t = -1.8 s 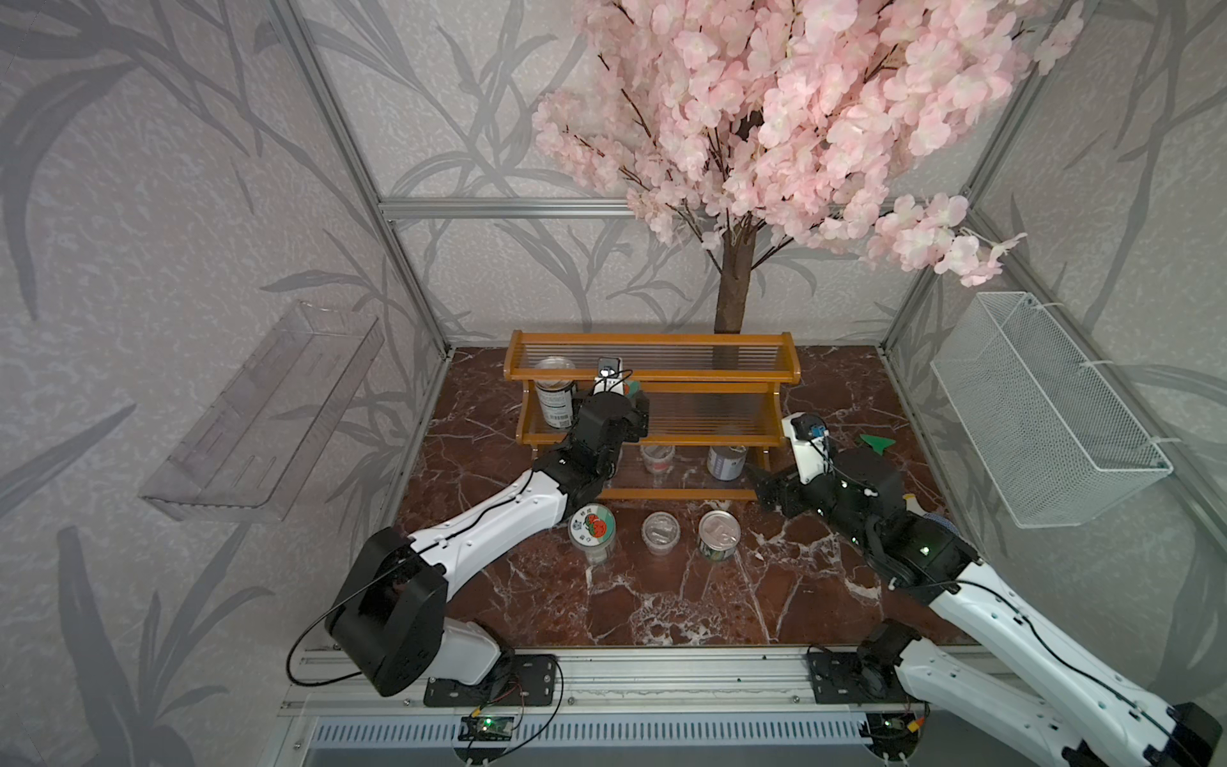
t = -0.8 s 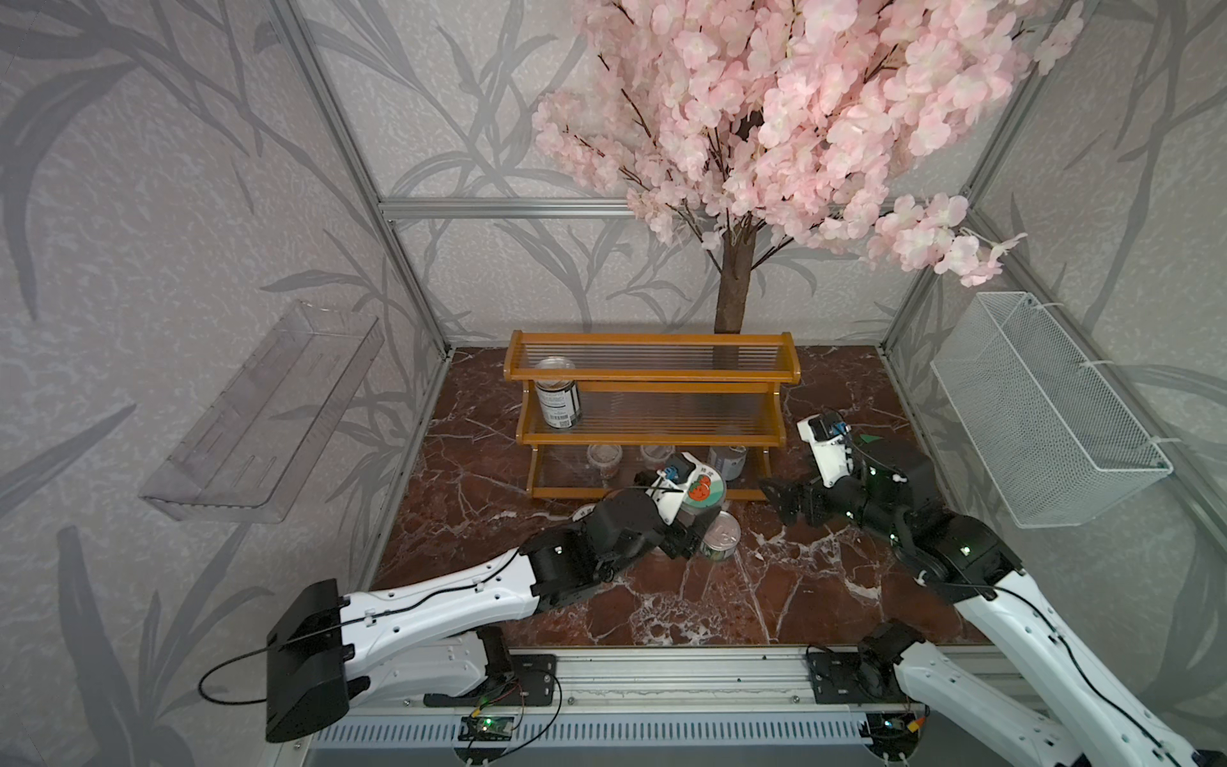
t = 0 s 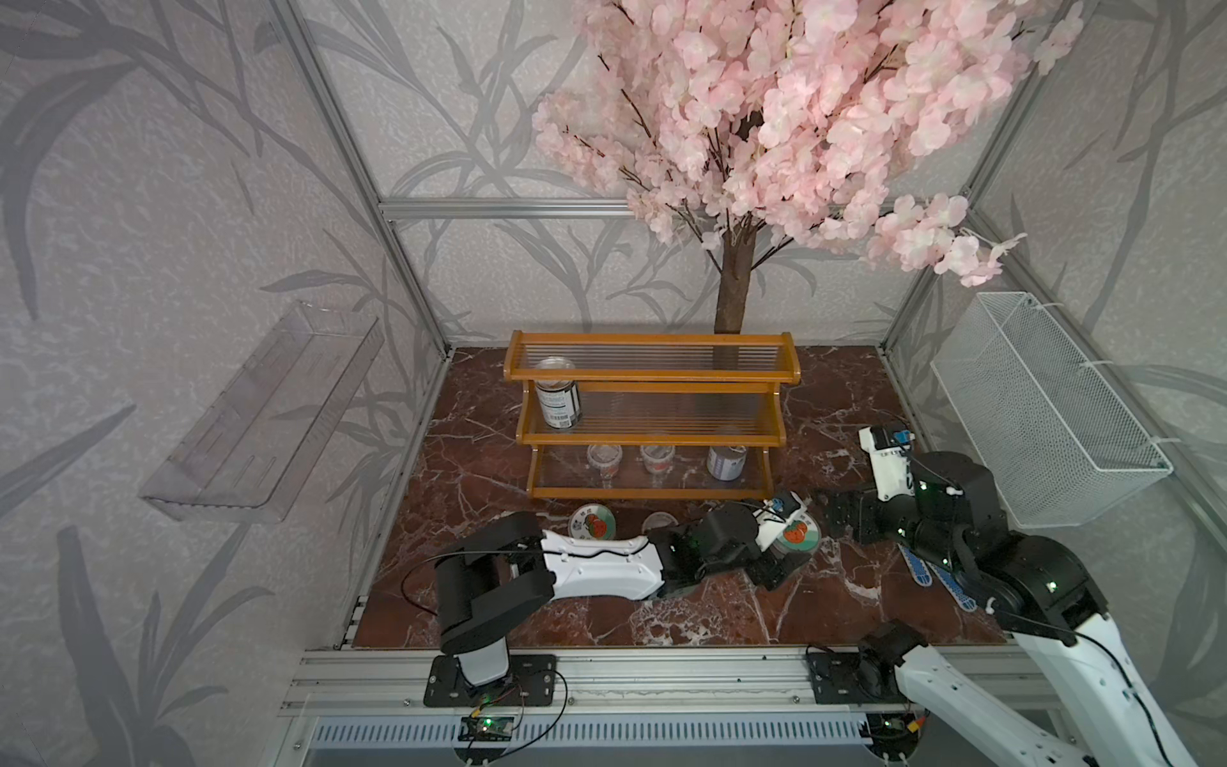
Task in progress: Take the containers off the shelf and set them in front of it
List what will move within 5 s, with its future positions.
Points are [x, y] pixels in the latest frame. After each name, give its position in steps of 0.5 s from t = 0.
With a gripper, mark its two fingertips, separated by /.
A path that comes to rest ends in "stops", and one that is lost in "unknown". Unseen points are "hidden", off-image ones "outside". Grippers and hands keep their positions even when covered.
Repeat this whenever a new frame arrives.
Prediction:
robot's left gripper: [778, 516]/[807, 556] [788, 510]/[813, 549] [785, 513]/[809, 552] [779, 506]/[804, 545] [774, 502]/[801, 546] [758, 485]/[790, 533] [623, 434]/[670, 459] [526, 409]/[580, 412] [527, 399]/[579, 401] [528, 382]/[579, 385] [536, 379]/[575, 382]
robot's right gripper: [811, 491]/[866, 482] [825, 492]/[883, 487] [822, 492]/[879, 488] [818, 493]/[875, 490] [816, 494]/[872, 491] [808, 488]/[862, 483] [764, 487]/[803, 470] [757, 483]/[794, 466] stops

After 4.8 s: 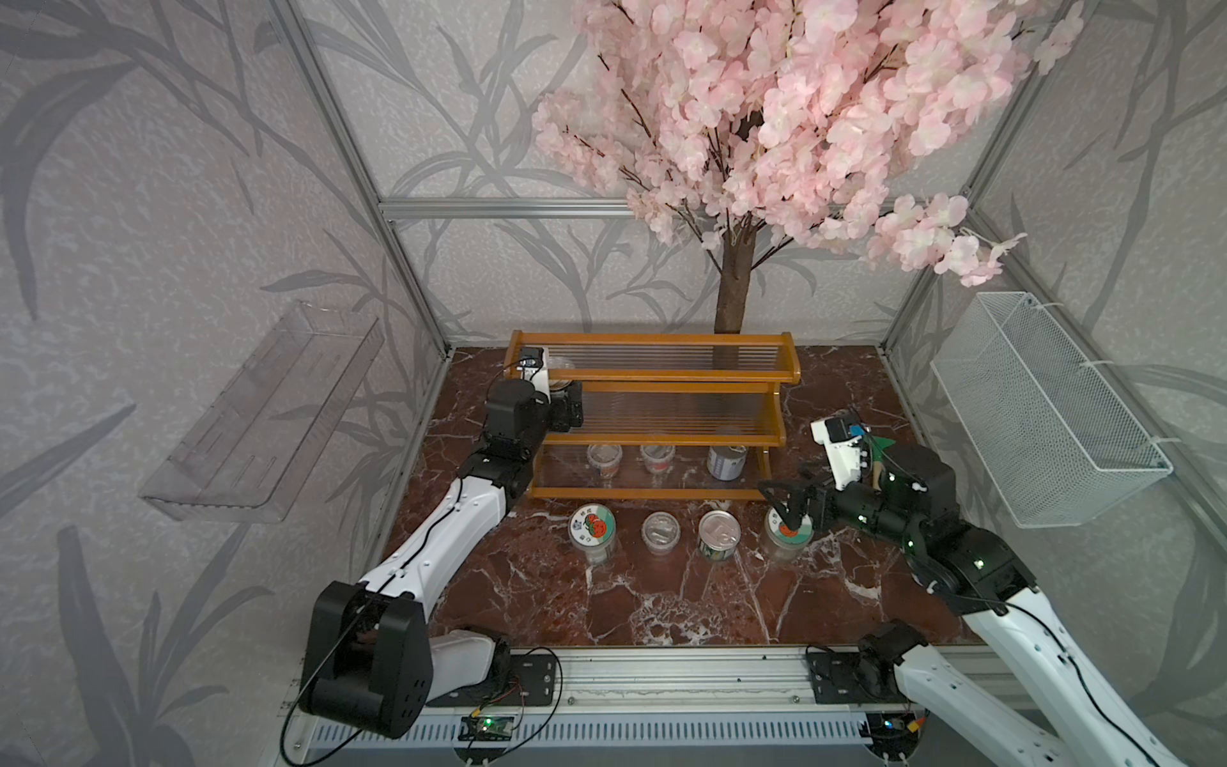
white-labelled tin can: [556, 393] [557, 395] [564, 407] [584, 449] [621, 526] [613, 561] [592, 580] [590, 585] [589, 591] stops
robot's left gripper: [531, 381]/[578, 384] [539, 380]/[577, 384] [545, 391]/[582, 398] [582, 421]/[620, 435] [624, 507]/[663, 529] [584, 560]/[625, 572] [573, 569]/[612, 577] stops
robot's right gripper: [759, 484]/[796, 466] [758, 481]/[794, 464] [756, 480]/[792, 463] [752, 481]/[788, 464] [750, 482]/[785, 464] [746, 488]/[779, 467] [744, 492]/[776, 470] [741, 501]/[769, 477] stops

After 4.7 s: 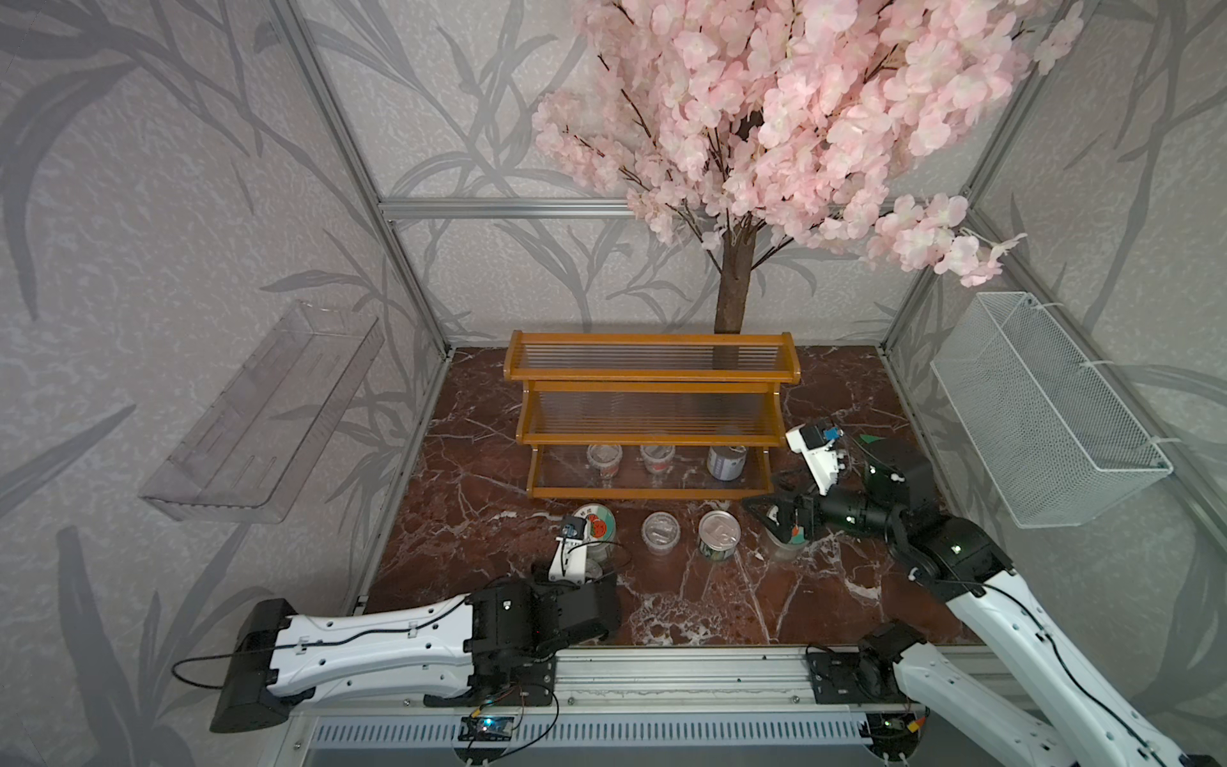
small clear plastic tub: [604, 458] [604, 458] [604, 458] [604, 458] [604, 458] [604, 458] hidden hidden hidden hidden [667, 514]
robot's left gripper: [565, 563]/[612, 571] [569, 572]/[612, 580] [565, 559]/[621, 568] [562, 497]/[619, 501] [578, 471]/[626, 481] [576, 466]/[623, 476] [580, 452]/[626, 460] [586, 449]/[619, 454] [589, 454]/[620, 459] [597, 458]/[628, 467] [651, 501]/[681, 526]

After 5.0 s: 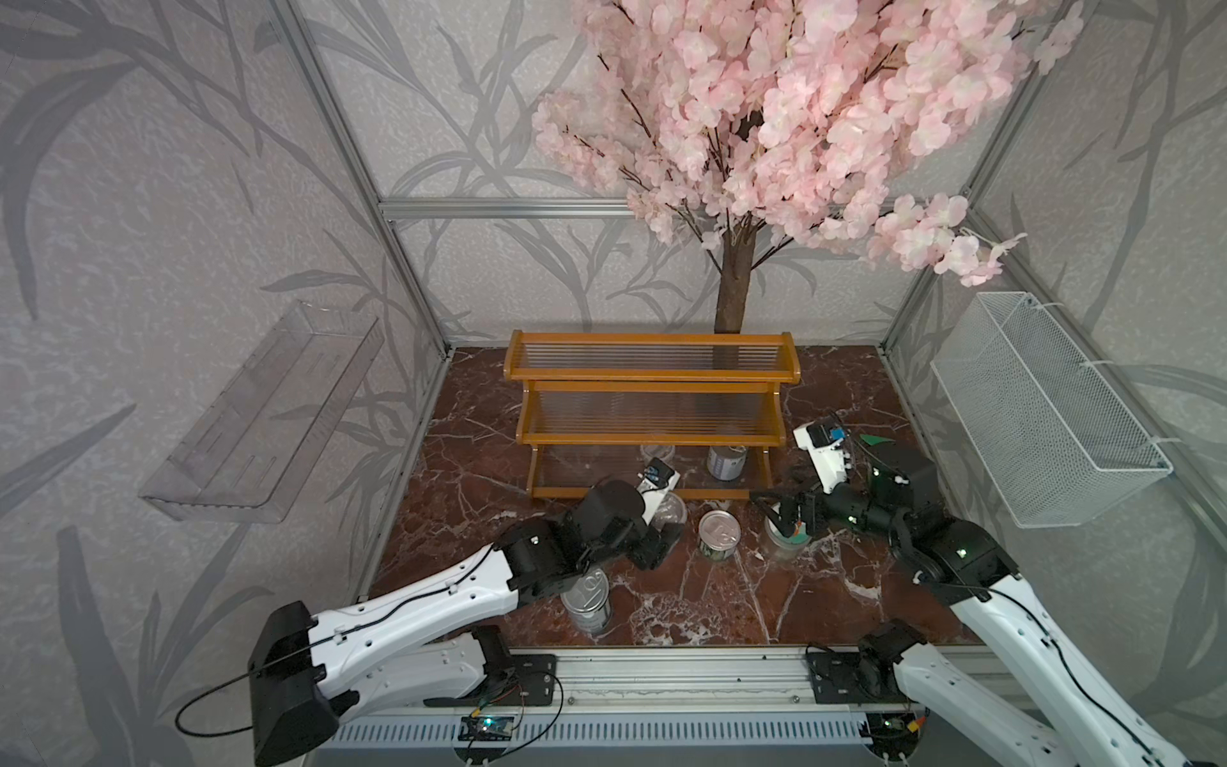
small clear plastic tub: [667, 514] [671, 569] hidden hidden hidden hidden hidden hidden hidden [654, 593] [654, 593]
robot's left gripper: [651, 501]/[681, 526] [662, 571]/[688, 603] [656, 574]/[681, 608] [650, 577]/[676, 615] [651, 575]/[678, 614] [659, 566]/[688, 608] [654, 566]/[680, 603] [654, 565]/[682, 604] [651, 512]/[690, 545] [624, 475]/[669, 485] [635, 448]/[681, 453]

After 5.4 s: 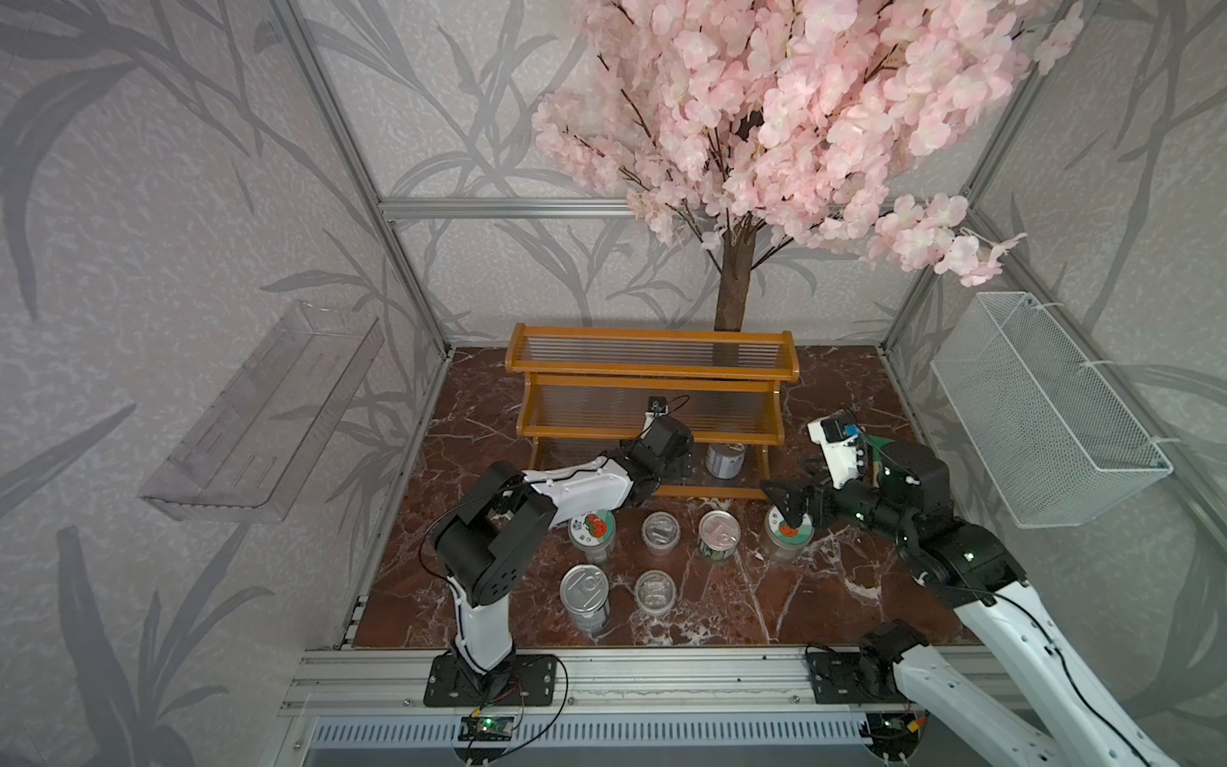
clear tub with reddish contents: hidden hidden hidden hidden [718, 518] [730, 595] [728, 598] stops
robot's left gripper: [638, 443]/[682, 447] [646, 440]/[679, 443] [651, 447]/[683, 452] [658, 455]/[691, 464] [702, 508]/[734, 536] [716, 579]/[742, 615] [713, 582]/[739, 618] [704, 581]/[737, 625] [703, 545]/[744, 592] [638, 472]/[681, 502] [638, 469]/[680, 498]
robot's right gripper: [762, 483]/[800, 462] [763, 484]/[802, 464] [763, 487]/[801, 466] [763, 487]/[801, 466] [763, 488]/[802, 468] [763, 490]/[802, 470] [765, 491]/[804, 472] [764, 491]/[803, 472] [762, 492]/[801, 475] [734, 488]/[775, 473] [713, 469]/[755, 460]

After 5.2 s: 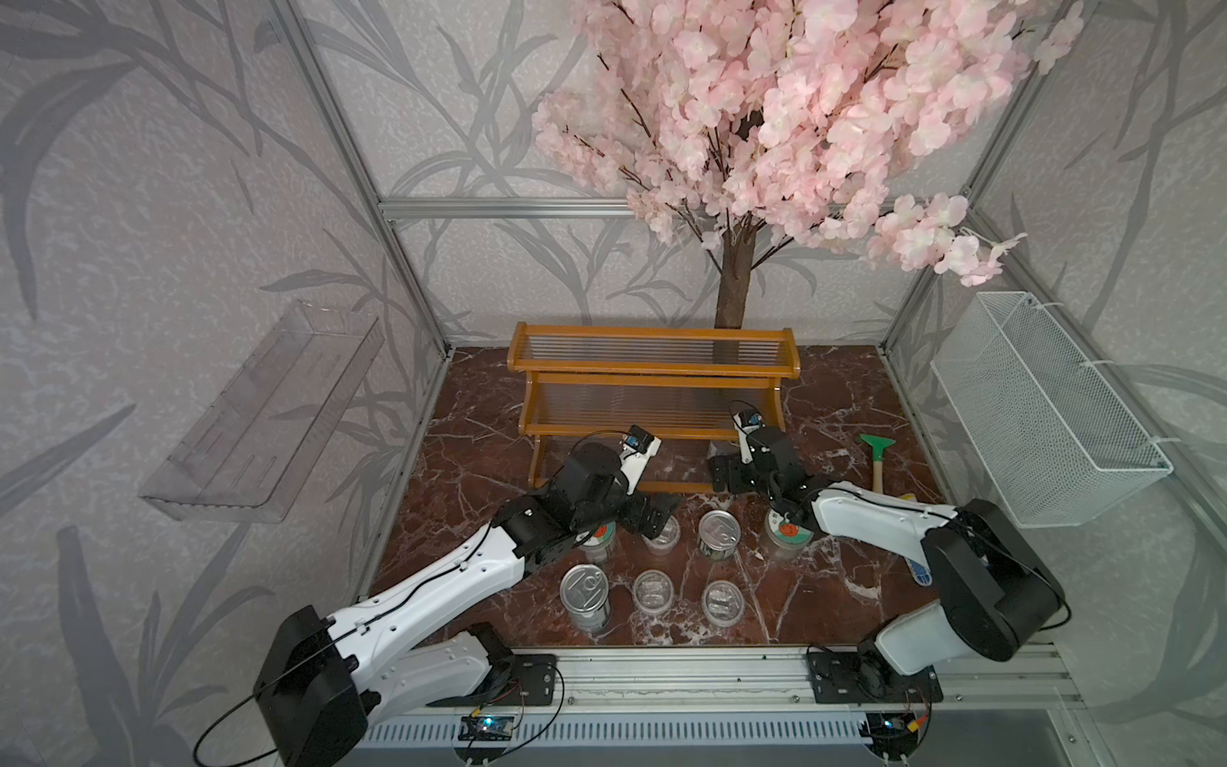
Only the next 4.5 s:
silver-grey tin can: [727, 453] [727, 453] [727, 453] [721, 460] [724, 473] [753, 533] [782, 562] [797, 580] [801, 590] [798, 592]
robot's right gripper: [709, 463]/[752, 456] [707, 448]/[747, 443] [709, 447]/[743, 441] [703, 458]/[735, 446] [709, 477]/[741, 458] [738, 539]/[771, 517] [768, 565]/[808, 550] [778, 578]/[819, 569] [783, 589]/[824, 583] [775, 595]/[817, 586]

